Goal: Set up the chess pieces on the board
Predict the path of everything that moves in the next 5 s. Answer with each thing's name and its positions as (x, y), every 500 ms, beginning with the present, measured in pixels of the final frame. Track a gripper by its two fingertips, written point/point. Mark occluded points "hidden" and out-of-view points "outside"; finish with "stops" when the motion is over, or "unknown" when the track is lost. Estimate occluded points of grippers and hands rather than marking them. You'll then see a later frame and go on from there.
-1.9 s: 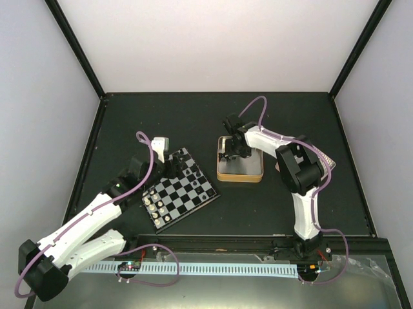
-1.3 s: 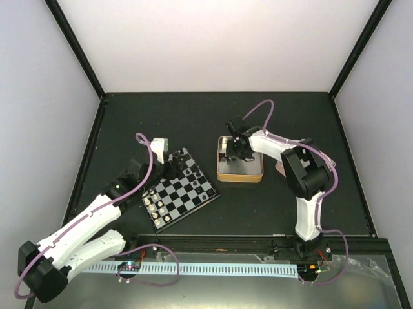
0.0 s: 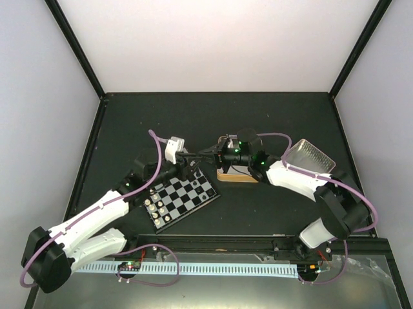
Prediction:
left gripper: (203, 154)/(201, 158) (202, 157)/(200, 160) (200, 159)/(199, 162) (199, 162)/(197, 163) (192, 154)/(189, 155) (185, 153)/(182, 153) (184, 154)/(181, 154) (184, 153)/(180, 153) (185, 152)/(179, 152) (185, 150)/(179, 150) (185, 147)/(179, 148)
right gripper: (199, 153)/(200, 157) (206, 148)/(209, 155) (213, 143)/(218, 152) (220, 138)/(227, 150) (230, 143)/(238, 153) (231, 148)/(239, 156) (230, 149)/(237, 158) (229, 150)/(237, 158) (228, 150)/(236, 159) (228, 149)/(235, 157) (228, 148)/(234, 156)

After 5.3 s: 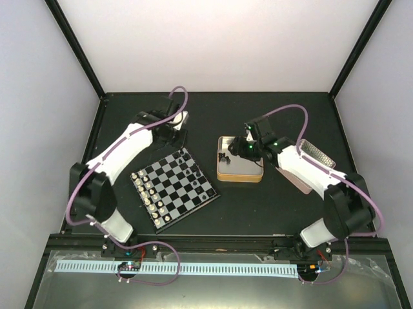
black chess piece: (228, 160) hidden hidden hidden hidden (218, 153) (209, 149) (206, 150) (206, 146) (205, 148) (203, 149)
left gripper: (185, 146)/(179, 147) (176, 141)/(172, 148) (171, 135)/(168, 148) (169, 134)/(167, 149) (173, 135)/(171, 149) (188, 138)/(185, 149) (203, 141)/(199, 150) (206, 141)/(203, 148) (206, 143)/(204, 149) (206, 145)/(204, 150) (204, 147)/(203, 150)
right gripper: (228, 147)/(233, 155) (227, 152)/(231, 158) (225, 158)/(230, 161) (223, 159)/(226, 161) (222, 155)/(223, 159) (218, 151)/(219, 155) (209, 148)/(210, 152) (206, 149)/(207, 153) (208, 146)/(209, 149) (206, 148)/(207, 151) (206, 148)/(208, 155)

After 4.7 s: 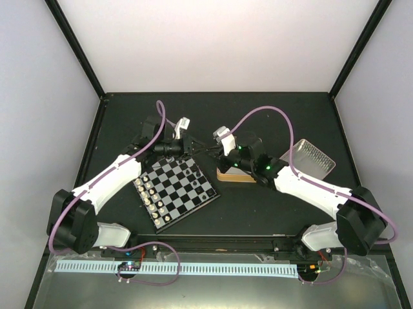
black chess piece: (205, 149) (203, 149) hidden hidden hidden hidden hidden hidden hidden (206, 187) (206, 187)
left gripper: (206, 146)/(205, 151) (199, 150)/(197, 153) (191, 165)/(189, 167) (200, 184)/(197, 184) (203, 186)/(200, 186) (204, 186)/(201, 187) (206, 187)/(203, 188) (207, 187)/(204, 189) (207, 187)/(204, 189) (208, 186)/(203, 189) (205, 181)/(199, 182)
right gripper: (206, 149)/(206, 152) (210, 147)/(212, 156) (225, 146)/(227, 158) (245, 147)/(243, 159) (248, 148)/(245, 161) (248, 149)/(244, 161) (248, 150)/(244, 162) (248, 151)/(243, 162) (248, 151)/(243, 162) (246, 151)/(242, 162) (234, 151)/(233, 161)

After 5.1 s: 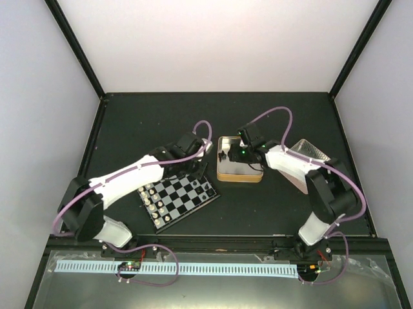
black chess piece: (220, 157) (220, 157) (220, 157) (220, 157) (218, 152) (210, 150) (205, 151) (205, 153) hidden hidden hidden
left gripper: (203, 177)/(197, 178) (197, 161)/(193, 171) (196, 157)/(192, 168) (196, 154)/(192, 165) (199, 149)/(194, 160) (204, 144)/(199, 153) (205, 145)/(203, 151) (206, 151)/(204, 155) (204, 162)/(202, 165) (202, 173)/(199, 175) (201, 182)/(198, 183)
right gripper: (229, 151)/(230, 160) (221, 152)/(223, 159) (220, 153)/(222, 159) (219, 154)/(221, 158) (218, 151)/(219, 155) (211, 150)/(212, 153) (206, 151)/(207, 155) (207, 152)/(208, 157) (215, 148)/(218, 157) (224, 144)/(228, 158) (231, 140)/(237, 158)

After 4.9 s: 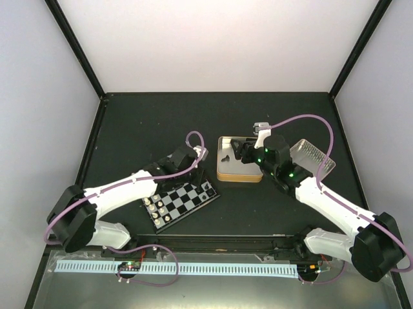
left gripper: (201, 182)/(197, 183) (203, 181)/(200, 182) (204, 180)/(200, 182) (205, 172)/(202, 178) (207, 164)/(203, 174) (200, 152)/(197, 166) (191, 144)/(189, 160) stops
right gripper: (231, 140)/(237, 158) (231, 141)/(237, 158) (230, 142)/(236, 159) (230, 143)/(236, 159) (230, 143)/(235, 160) (228, 146)/(230, 159) (224, 148)/(224, 159) (222, 150)/(223, 160) (221, 152)/(223, 159) stops

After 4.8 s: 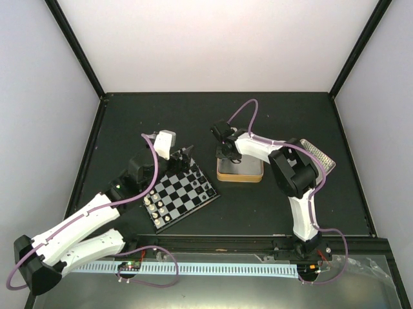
left gripper: (194, 145)/(191, 161) (194, 145)/(191, 161) (195, 147)/(192, 162) (202, 154)/(197, 169) (211, 160)/(205, 172) (217, 162)/(212, 170) (218, 160)/(215, 166) (218, 159)/(217, 163) (218, 159)/(217, 162) (212, 161)/(211, 164) (198, 158)/(196, 160)
right gripper: (219, 154)/(222, 157) (219, 154)/(222, 157) (220, 154)/(222, 157) (224, 155)/(226, 158) (223, 155)/(224, 158) (220, 158)/(220, 161) (217, 158)/(218, 161) (216, 157)/(217, 161) (216, 157)/(218, 163) (219, 154)/(224, 163) (225, 151)/(233, 161)

